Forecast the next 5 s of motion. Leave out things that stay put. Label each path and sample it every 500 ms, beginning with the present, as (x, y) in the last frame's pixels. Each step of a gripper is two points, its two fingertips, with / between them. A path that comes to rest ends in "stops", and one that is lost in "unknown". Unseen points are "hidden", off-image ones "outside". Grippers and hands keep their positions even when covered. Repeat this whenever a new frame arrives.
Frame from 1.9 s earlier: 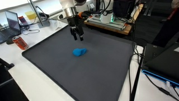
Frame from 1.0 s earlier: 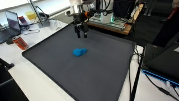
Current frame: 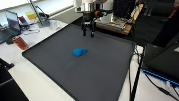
gripper: (85, 36)/(92, 37) (88, 35)/(96, 37) (90, 33)/(98, 35) (91, 32)/(99, 35) (90, 34)/(98, 37) (89, 35)/(97, 39) (87, 34)/(96, 38) (80, 28)/(91, 33) (71, 28)/(83, 33) (72, 31)/(83, 36) (77, 36)/(86, 41)

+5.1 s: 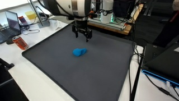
gripper: (77, 37)/(87, 41) (77, 40)/(85, 43) (76, 43)/(84, 46) (75, 46)/(83, 50) (74, 48)/(81, 53) (76, 50)/(80, 53) (78, 51)/(79, 53) (76, 50)/(79, 52) (75, 43)/(82, 48) (81, 37)/(88, 43) (83, 33)/(89, 40)

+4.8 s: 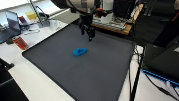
gripper: (83, 35)/(90, 41) (84, 32)/(88, 39) (86, 31)/(88, 38) (86, 32)/(87, 39) (89, 34)/(88, 41) (90, 36)/(85, 42) (92, 38)/(85, 43) (94, 38)/(87, 43) (94, 39)/(87, 42) stops

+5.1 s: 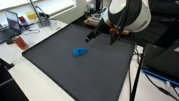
gripper: (93, 37)/(87, 41) (87, 33)/(82, 38) (82, 30)/(78, 37) (80, 29)/(79, 37) (79, 29)/(81, 38) (78, 29)/(81, 37) (77, 30)/(81, 38) (73, 31)/(78, 38) (71, 34)/(78, 39) (71, 38)/(79, 41) (73, 40)/(81, 42)

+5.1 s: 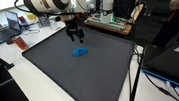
gripper: (74, 41)/(82, 43) (75, 42)/(82, 44) (72, 42)/(79, 43) (72, 44)/(78, 44) (70, 44)/(76, 44) (66, 39)/(72, 41) (71, 32)/(78, 34) (79, 28)/(86, 31) (85, 30)/(92, 32) (85, 29)/(92, 32) (85, 31)/(93, 34)

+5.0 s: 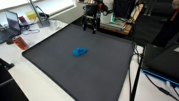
gripper: (85, 31)/(93, 34) (85, 36)/(94, 39) (84, 42)/(93, 45) (83, 45)/(91, 49) (82, 46)/(90, 50) (82, 47)/(88, 51) (83, 47)/(87, 50) (84, 48)/(86, 50) (84, 48)/(86, 49) stops

